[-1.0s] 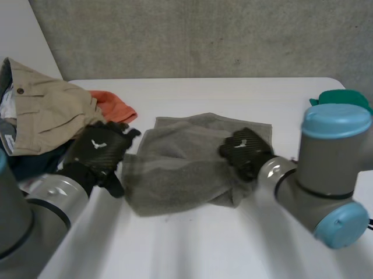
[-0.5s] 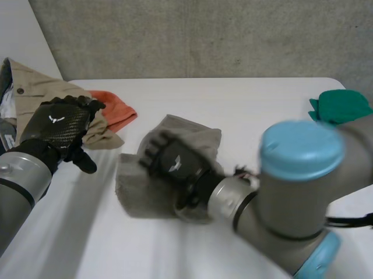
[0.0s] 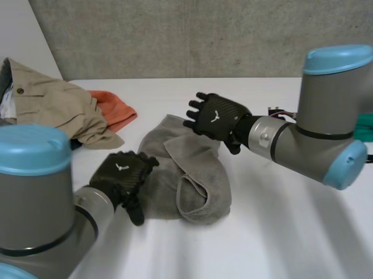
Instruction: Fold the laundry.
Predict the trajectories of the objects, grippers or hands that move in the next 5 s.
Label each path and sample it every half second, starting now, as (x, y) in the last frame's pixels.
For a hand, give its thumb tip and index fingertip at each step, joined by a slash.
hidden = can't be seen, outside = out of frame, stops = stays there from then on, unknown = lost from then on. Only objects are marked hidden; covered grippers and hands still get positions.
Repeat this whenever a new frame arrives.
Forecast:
gray towel: (180, 173) (181, 170) (199, 69) (204, 75) (206, 107) (208, 139) (213, 142) (219, 137) (238, 144) (241, 145) (215, 125)
left robot hand: (139, 222)/(157, 163) (180, 232)/(196, 177) (130, 64)/(135, 40) (122, 68)/(130, 42) (124, 116)/(138, 78) (127, 163)/(146, 115) (144, 177)/(163, 134) (165, 182)/(181, 150) (120, 146)/(120, 119) (139, 188)/(145, 137) (172, 206)/(171, 156)
right robot hand: (235, 151)/(185, 123) (216, 169)/(194, 160) (248, 56)/(238, 38) (250, 62)/(240, 44) (244, 98)/(232, 82) (238, 134)/(224, 120) (235, 96)/(228, 80) (232, 39)/(235, 21) (284, 27)/(289, 6) (279, 50)/(266, 27) (219, 29)/(222, 8)

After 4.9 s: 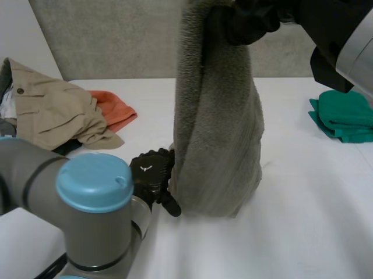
gray towel: (217, 122) (206, 137) (186, 163) (192, 156) (197, 149) (198, 147) (198, 145) (205, 126) (212, 107) (214, 103) (208, 121)
left robot hand: (177, 213)/(176, 155) (154, 177)/(152, 160) (90, 137)/(97, 120) (104, 152)/(111, 137) (117, 167)/(124, 153) (118, 177)/(126, 163) (113, 172)/(121, 157) (111, 124)/(117, 108) (109, 76)/(114, 59) (109, 70)/(113, 53) (111, 129)/(117, 112)
right robot hand: (214, 24)/(221, 6) (239, 49)/(224, 15) (279, 126)/(267, 113) (281, 143)/(268, 123) (283, 159)/(270, 134) (289, 166)/(278, 146) (299, 158)/(291, 147) (314, 118)/(306, 104) (329, 78)/(322, 62) (333, 70)/(327, 54) (322, 110)/(317, 98)

